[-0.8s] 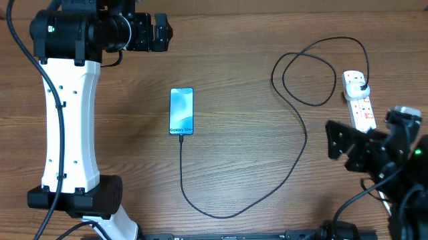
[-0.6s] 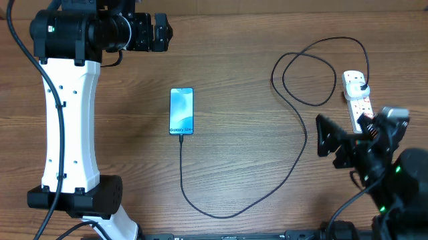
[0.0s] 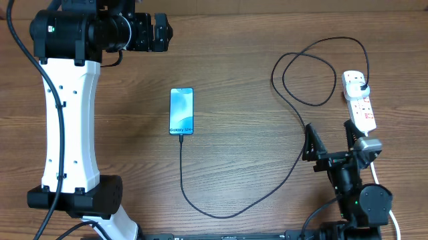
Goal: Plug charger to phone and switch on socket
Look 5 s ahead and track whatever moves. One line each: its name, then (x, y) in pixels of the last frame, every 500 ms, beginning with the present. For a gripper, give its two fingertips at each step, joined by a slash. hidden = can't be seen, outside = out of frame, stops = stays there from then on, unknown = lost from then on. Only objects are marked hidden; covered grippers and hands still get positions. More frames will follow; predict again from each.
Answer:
robot's left gripper: (132, 34)/(170, 34) (132, 34)/(170, 34) (132, 34)/(170, 34) (132, 34)/(170, 34) (132, 43)/(170, 43) (107, 68)/(153, 78) (115, 111)/(156, 122) (119, 131)/(157, 141) (123, 136)/(159, 145) stops
robot's right gripper: (309, 125)/(345, 122) (305, 132)/(339, 128) (302, 135)/(336, 132) stops

